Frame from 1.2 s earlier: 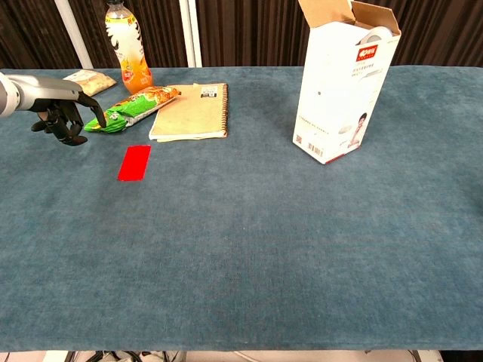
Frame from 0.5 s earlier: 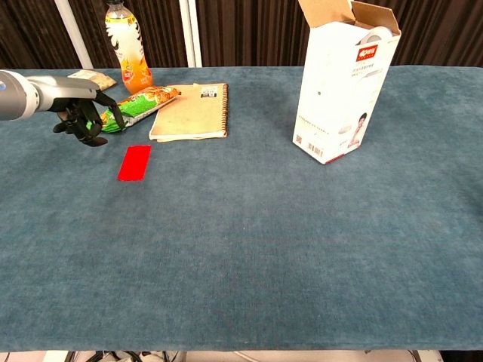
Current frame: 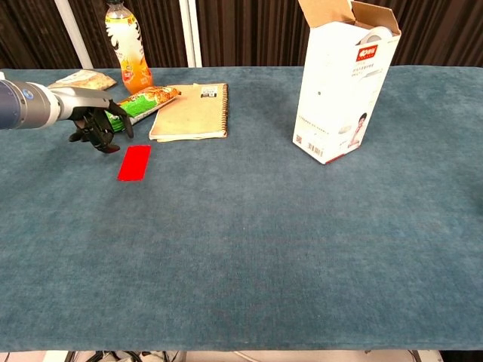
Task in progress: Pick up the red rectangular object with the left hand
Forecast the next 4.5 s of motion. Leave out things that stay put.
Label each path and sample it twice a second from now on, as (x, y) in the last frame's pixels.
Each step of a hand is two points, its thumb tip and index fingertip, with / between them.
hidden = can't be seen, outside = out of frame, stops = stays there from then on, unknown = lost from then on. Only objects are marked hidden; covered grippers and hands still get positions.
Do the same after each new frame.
red rectangular strip: (134, 163) (134, 163) (134, 163) (134, 163) (134, 161) (133, 161) (132, 161) (128, 158) (106, 133) (178, 85)
left robot hand: (119, 149)/(132, 137) (122, 153)/(133, 142) (126, 156)/(137, 145) (127, 157)/(138, 146) (128, 150)/(136, 143) (126, 147)/(131, 142) (126, 148)/(128, 144) (118, 143)/(120, 139) (81, 112)/(85, 107) (147, 63)/(151, 55)

